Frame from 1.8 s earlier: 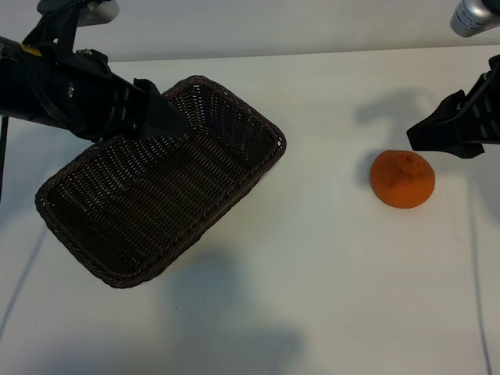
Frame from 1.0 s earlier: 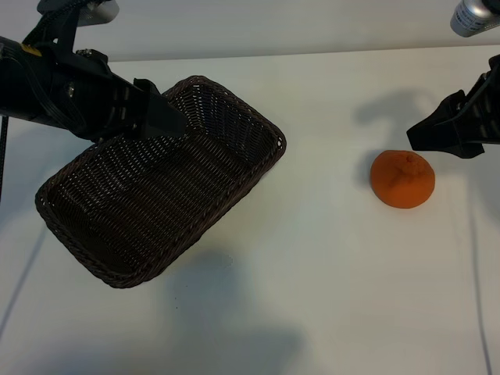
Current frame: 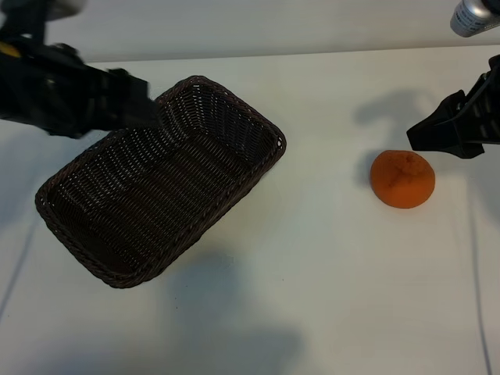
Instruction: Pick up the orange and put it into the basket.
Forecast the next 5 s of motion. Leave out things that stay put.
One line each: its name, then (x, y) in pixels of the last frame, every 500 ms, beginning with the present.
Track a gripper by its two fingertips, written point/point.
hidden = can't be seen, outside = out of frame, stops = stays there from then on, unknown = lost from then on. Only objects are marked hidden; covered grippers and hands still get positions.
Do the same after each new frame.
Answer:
dark brown wicker basket: (161, 182) (161, 182) (161, 182) (161, 182) (161, 182) (161, 182) (161, 182) (161, 182) (159, 184) (167, 189) (180, 195)
robot's left gripper: (122, 117)/(158, 114) (38, 136)/(79, 130) (11, 229)/(49, 213) outside/(3, 223) outside/(21, 223) (23, 250)/(55, 227) (47, 249)/(77, 227) (57, 255)/(87, 233) (64, 255)/(90, 237) (77, 245)/(84, 239) (72, 232)/(80, 227)

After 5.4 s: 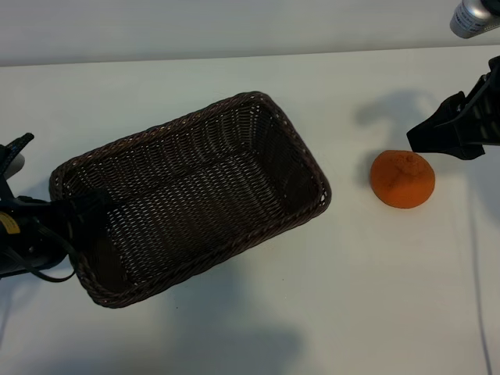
dark brown wicker basket: (190, 199) (186, 171) (195, 144) (219, 137) (221, 136) (225, 139) (221, 151) (227, 158) (239, 156) (241, 156) (242, 158)
robot's left gripper: (86, 233)/(93, 228) (89, 221)/(97, 216) (68, 173)/(76, 169) (105, 155)/(112, 152) (117, 130)/(124, 128) (130, 134)/(136, 132) (131, 150)/(138, 148) (133, 142)/(140, 141) (154, 145)/(161, 144) (153, 143)/(160, 141) (153, 147)/(160, 145)

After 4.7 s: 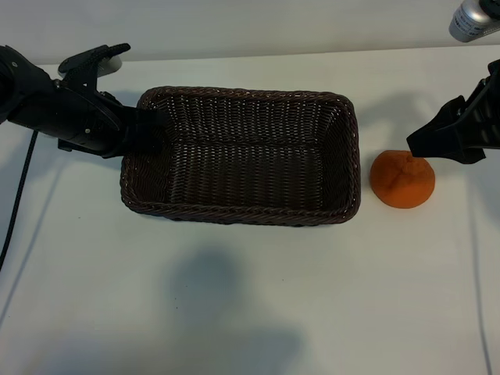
robot's left gripper: (153, 146)/(160, 145) (152, 149)/(166, 145) (146, 155)/(177, 146) (135, 138)/(168, 130) (92, 120)/(130, 114) outside/(23, 98) outside outside outside outside outside

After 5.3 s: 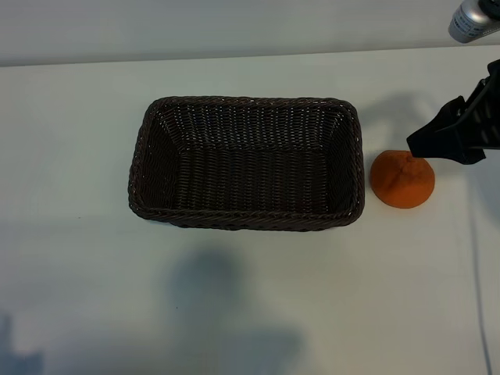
robot's right gripper: (416, 145)/(449, 130) (416, 145)/(449, 130) (416, 145)/(449, 130) (416, 146)/(449, 130) (430, 134)/(466, 116) (430, 135)/(466, 119) (417, 140)/(452, 129) (407, 152)/(441, 143) (381, 162)/(413, 150) (393, 160)/(426, 147) (397, 176)/(421, 166)

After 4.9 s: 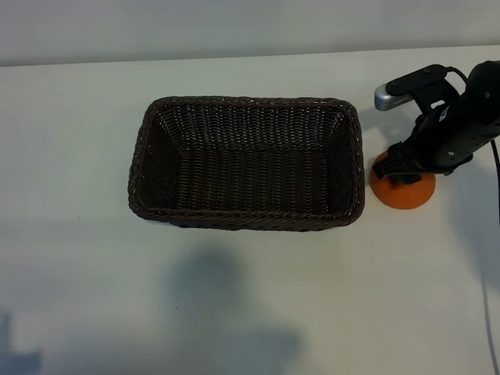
orange: (402, 180) (405, 175) (417, 128) (381, 116) (330, 137) (293, 167) (283, 177) (279, 183) stops
robot's right gripper: (394, 177)/(423, 165) (406, 171)/(411, 169) (420, 126)/(425, 124) (400, 105)/(404, 103) (301, 120)/(305, 117) (285, 161)/(288, 158) (284, 175)/(287, 172) (265, 184)/(297, 158) (274, 126)/(312, 100) (372, 57)/(416, 38) (493, 39)/outside

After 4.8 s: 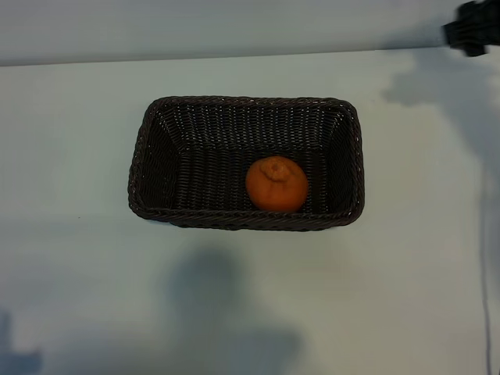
robot's right gripper: (450, 38)/(498, 26) outside outside outside outside outside outside outside outside outside outside

